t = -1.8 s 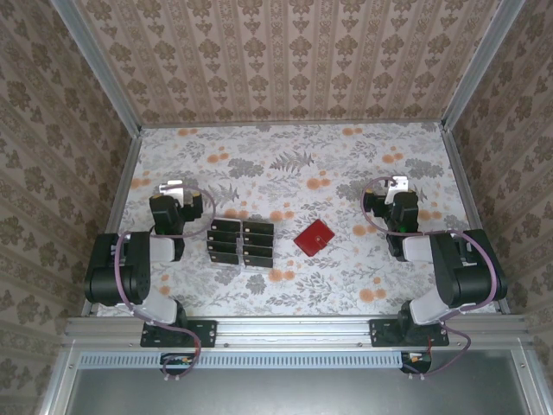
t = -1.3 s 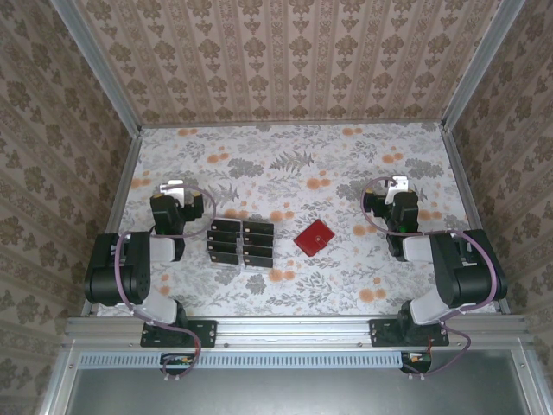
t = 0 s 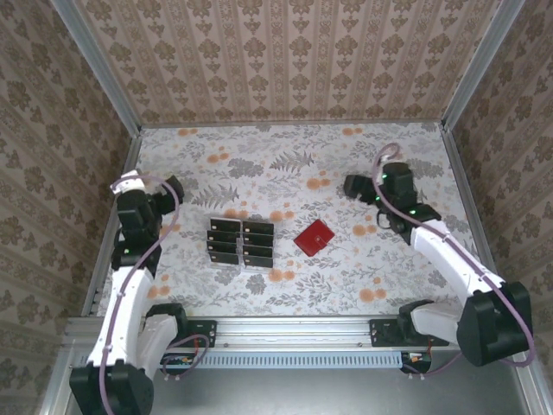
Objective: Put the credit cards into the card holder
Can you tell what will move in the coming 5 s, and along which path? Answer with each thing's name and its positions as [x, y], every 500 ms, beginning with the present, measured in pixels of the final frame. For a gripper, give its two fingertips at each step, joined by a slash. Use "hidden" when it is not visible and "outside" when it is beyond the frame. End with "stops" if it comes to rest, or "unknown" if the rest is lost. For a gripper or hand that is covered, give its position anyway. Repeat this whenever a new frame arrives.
clear rack of black cards: [241, 244] [241, 244] [241, 244] [241, 244] [241, 244] [249, 230] [264, 212] [292, 190] [303, 183] stops
robot's left gripper: [138, 193]/[169, 179] [180, 227]/[206, 216] [193, 228]/[217, 217] [195, 227]/[218, 216] [201, 227]/[223, 215] [208, 226]/[229, 214] [225, 208]/[247, 197] [262, 179]/[284, 171] [269, 176]/[291, 168] [243, 160]/[265, 149] [213, 191]/[237, 181]
robot's right gripper: [350, 180]/[375, 185] [291, 239]/[316, 233] [277, 246]/[301, 239] [272, 247]/[296, 240] [265, 243]/[289, 235] [269, 223]/[293, 217] [280, 201]/[303, 198] [306, 179]/[330, 180] [312, 172]/[336, 173] [322, 187]/[346, 190] [310, 210]/[332, 211]

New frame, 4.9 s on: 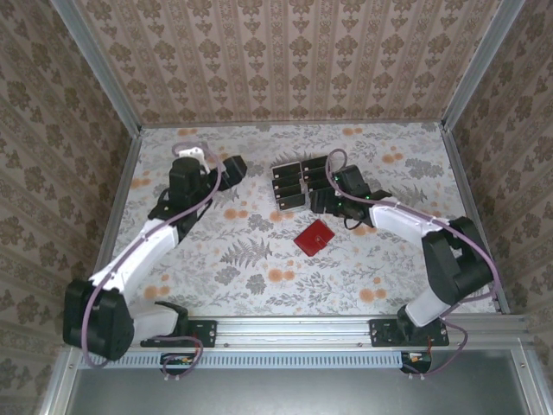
red card holder wallet: [314, 238] [310, 243] [300, 261] stops
robot's left gripper: [217, 170]/[241, 160] [204, 225]/[229, 215] [200, 233]/[226, 222] [203, 237]/[229, 227] [207, 242]/[233, 232] [214, 240]/[240, 231] [219, 237]/[246, 229] [220, 237]/[247, 229] stops
robot's right gripper: [315, 203]/[338, 206] [294, 226]/[316, 225] [264, 244]/[286, 239] [281, 237]/[304, 235] [299, 251]/[316, 247] [299, 253]/[314, 248] [299, 254]/[314, 250] [296, 252]/[312, 248] [298, 258]/[312, 253] stops

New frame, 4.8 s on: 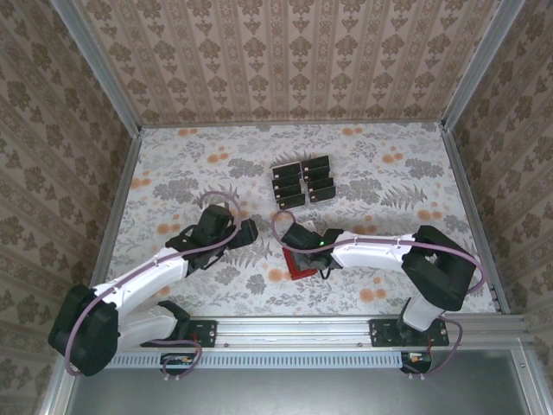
red card holder wallet: [300, 262] [301, 263] [301, 261] [299, 256] [297, 253] [295, 251] [294, 247] [296, 249] [298, 254] [293, 251] [291, 252]
robot's left gripper: [223, 235]/[251, 228] [223, 236]/[251, 229] [224, 236]/[251, 229] [228, 235]/[255, 227] [252, 228]/[275, 218] [268, 232]/[287, 222] [288, 227]/[289, 226] [286, 228]/[287, 228] [262, 232]/[277, 224] [268, 233]/[285, 228] [270, 236]/[281, 233]
robot's right gripper: [301, 258]/[317, 252] [300, 259]/[312, 253] [304, 258]/[309, 255] [307, 250]/[307, 250] [304, 247]/[304, 247] [302, 245]/[302, 245] [302, 240]/[302, 240] [320, 245]/[320, 245] [311, 245]/[311, 245] [302, 236]/[302, 236] [305, 239]/[305, 239]

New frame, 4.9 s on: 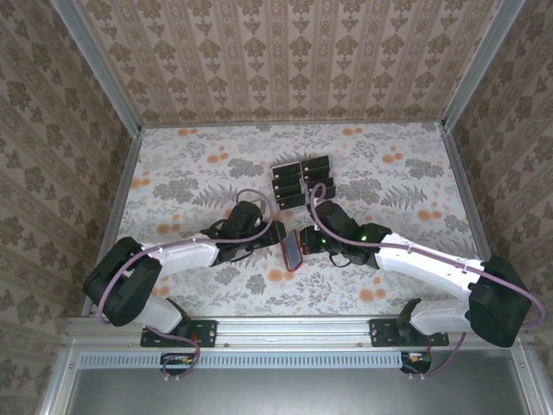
red card holder wallet: [292, 251] [286, 257] [283, 259] [284, 259] [285, 259] [283, 261] stops
robot's left gripper: [271, 234]/[283, 231] [252, 237]/[264, 234] [243, 246]/[258, 245] [233, 244]/[252, 244] [241, 240]/[261, 241] [244, 254]/[259, 255] [242, 247]/[254, 248] [231, 237]/[251, 238] [236, 248]/[257, 249] [235, 262]/[251, 263] [234, 262]/[248, 264]
robot's right gripper: [302, 237]/[302, 237] [323, 254]/[323, 254] [323, 254]/[324, 254] [313, 247]/[326, 248] [295, 243]/[309, 242] [293, 250]/[307, 249] [295, 260]/[308, 259] [284, 243]/[299, 241] [288, 242]/[302, 239] [282, 245]/[295, 242] [280, 249]/[293, 246]

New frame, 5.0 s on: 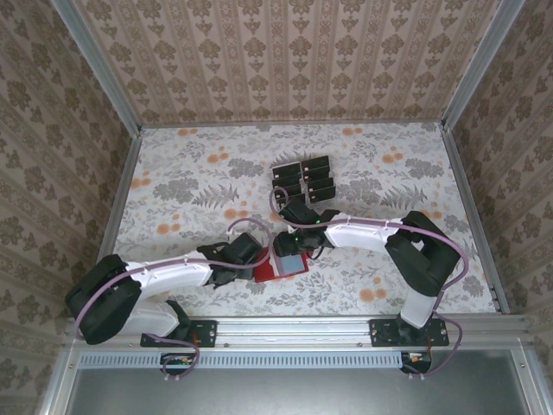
red card holder wallet: [280, 262] [280, 262] [280, 262] [280, 262] [279, 263] [279, 263] [279, 263] [279, 262] [275, 260] [269, 256] [269, 256]
robot's left gripper: [234, 262]/[248, 264] [234, 258]/[247, 259] [234, 257]/[247, 258] [234, 256]/[247, 258] [232, 251]/[247, 252] [232, 253]/[251, 254] [237, 262]/[257, 263] [247, 256]/[262, 258] [252, 244]/[252, 244] [237, 236]/[252, 237] [236, 241]/[254, 244]
robot's right gripper: [280, 249]/[293, 246] [273, 250]/[286, 249] [276, 247]/[290, 245] [279, 251]/[293, 248] [269, 250]/[283, 249] [265, 247]/[279, 248] [265, 247]/[278, 249] [265, 247]/[278, 249] [266, 244]/[279, 248] [265, 240]/[277, 246] [263, 240]/[275, 246]

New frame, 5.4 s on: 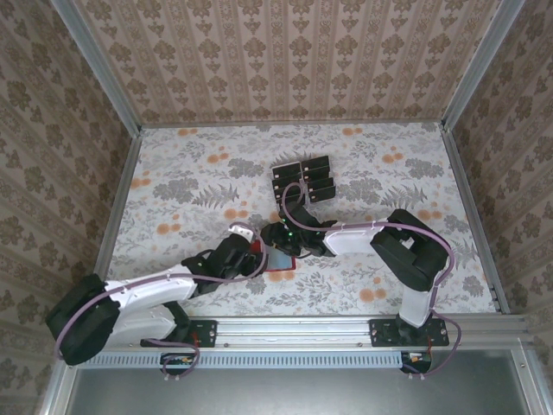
robot's left gripper: [245, 250]/[263, 255] [250, 247]/[268, 253] [249, 251]/[267, 258] [250, 250]/[267, 256] [249, 250]/[267, 256] [246, 252]/[263, 257] [240, 254]/[257, 258] [230, 258]/[248, 261] [229, 257]/[247, 260] [215, 253]/[236, 253] [195, 250]/[224, 243]
robot's right gripper: [262, 239]/[274, 245] [262, 239]/[274, 245] [261, 239]/[274, 245] [267, 238]/[281, 243] [264, 241]/[278, 246] [262, 240]/[276, 246] [261, 240]/[275, 246] [261, 240]/[275, 246] [258, 242]/[272, 247] [249, 244]/[264, 248] [238, 245]/[253, 249]

